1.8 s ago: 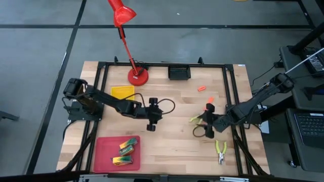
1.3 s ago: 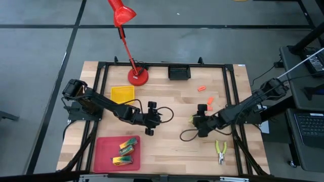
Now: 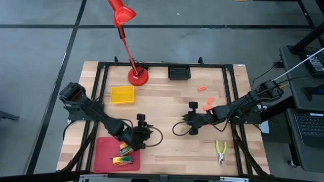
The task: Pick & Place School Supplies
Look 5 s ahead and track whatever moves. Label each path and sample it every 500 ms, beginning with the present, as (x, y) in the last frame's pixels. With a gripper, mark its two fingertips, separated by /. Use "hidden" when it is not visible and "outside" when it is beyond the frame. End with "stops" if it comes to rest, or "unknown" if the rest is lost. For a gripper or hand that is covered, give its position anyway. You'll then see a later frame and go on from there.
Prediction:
green-handled pliers: (190, 121) (176, 121) (173, 120) (172, 121) (173, 122) (174, 122) stops
robot's left gripper: (153, 126)/(153, 130) (163, 135)/(162, 142) (169, 128)/(169, 134) (171, 124)/(171, 130) (172, 127)/(172, 127) (172, 129)/(172, 134) (174, 127)/(174, 134) (173, 128)/(172, 132) (171, 127)/(170, 137) (172, 127)/(172, 133) (172, 129)/(172, 130)
robot's right gripper: (182, 118)/(182, 117) (170, 121)/(169, 119) (166, 117)/(166, 116) (166, 118)/(165, 116) (166, 119)/(166, 117) (166, 119)/(166, 118) (166, 118)/(165, 116) (166, 119)/(166, 118) (166, 120)/(166, 118) stops

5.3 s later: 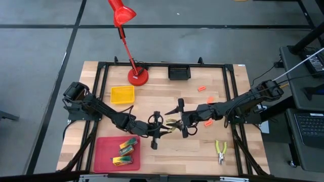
green-handled pliers: (173, 125) (157, 118) (141, 112) (125, 105) (125, 101) (124, 98) (124, 95) (124, 98) (124, 98) hidden hidden
robot's left gripper: (172, 130)/(172, 131) (161, 111)/(161, 112) (134, 93)/(135, 93) (125, 96)/(126, 96) (124, 98)/(124, 99) (123, 95)/(124, 96) (127, 96)/(127, 97) (127, 95)/(128, 99) (140, 89)/(142, 96) (148, 92)/(150, 99) (144, 91)/(147, 97)
robot's right gripper: (166, 125)/(165, 115) (172, 122)/(173, 111) (180, 122)/(181, 112) (181, 122)/(182, 113) (181, 123)/(182, 113) (181, 124)/(182, 115) (182, 124)/(182, 115) (184, 125)/(185, 116) (188, 120)/(189, 113) (202, 125)/(205, 121) (216, 144)/(221, 140)

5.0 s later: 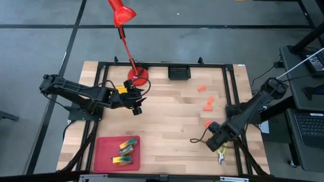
green-handled pliers: (221, 152) (221, 152) (222, 152) hidden (184, 138) (177, 134) (172, 132) (172, 131) (172, 130) (171, 130) (167, 129)
robot's left gripper: (144, 91)/(147, 97) (146, 91)/(148, 98) (146, 95)/(148, 101) (141, 98)/(144, 104) (145, 104)/(147, 111) (152, 106)/(153, 113) (166, 115)/(165, 122) (166, 117)/(165, 125) (166, 113)/(165, 121) (166, 118)/(165, 125) (166, 118)/(165, 125)
robot's right gripper: (216, 144)/(221, 140) (214, 147)/(219, 143) (214, 146)/(219, 143) (205, 144)/(205, 143) (183, 137)/(184, 136) (172, 142)/(171, 140) (168, 136)/(167, 135) (167, 135)/(167, 134) (169, 135)/(168, 134) (168, 134)/(168, 132) (163, 134)/(163, 132)

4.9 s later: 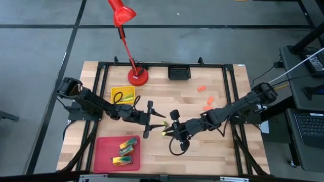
green-handled pliers: (167, 129) (165, 125) (150, 116) (136, 106) (121, 96) (125, 92) (121, 94) (124, 94) stops
robot's left gripper: (166, 118)/(165, 125) (166, 117)/(166, 119) (166, 117)/(166, 119) (156, 98)/(157, 99) (134, 88)/(134, 89) (131, 86)/(131, 88) (126, 91)/(126, 92) (131, 86)/(133, 93) (147, 105)/(146, 113) (153, 112)/(152, 119) (154, 113)/(152, 121)
robot's right gripper: (164, 134)/(163, 132) (162, 133)/(162, 131) (163, 138)/(160, 129) (170, 141)/(168, 132) (175, 142)/(173, 134) (180, 143)/(178, 136) (184, 142)/(184, 135) (191, 126)/(193, 119) (208, 126)/(211, 121) (212, 131)/(211, 125) (210, 131)/(208, 125)

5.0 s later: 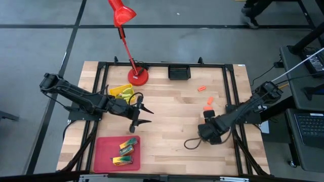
small orange cap: hidden hidden hidden hidden hidden hidden hidden (183, 61) (181, 65) (178, 71) (177, 72)
robot's left gripper: (154, 113)/(152, 121) (155, 110)/(153, 117) (155, 111)/(153, 118) (155, 113)/(153, 120) (155, 113)/(153, 120) (153, 108)/(152, 115) (164, 113)/(163, 120) (162, 114)/(161, 121) (161, 115)/(160, 121) (160, 115)/(159, 122) (159, 116)/(158, 123)
robot's right gripper: (210, 131)/(208, 125) (209, 128)/(208, 122) (208, 126)/(207, 120) (210, 127)/(208, 121) (209, 124)/(209, 121) (193, 123)/(193, 122) (178, 105)/(178, 104) (179, 66)/(179, 65) (180, 70)/(181, 69) (178, 74)/(182, 69) (190, 84)/(193, 80)

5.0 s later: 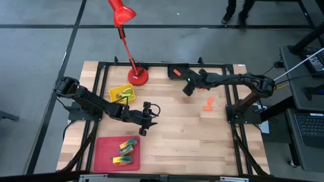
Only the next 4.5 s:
robot's right gripper: (190, 84)/(193, 80) (197, 90)/(199, 88) (206, 99)/(209, 97) (206, 106)/(210, 104) (205, 111)/(205, 107) (208, 112)/(208, 109) (209, 109)/(210, 105) (205, 106)/(206, 104) (202, 107)/(203, 107) (177, 89)/(178, 88)

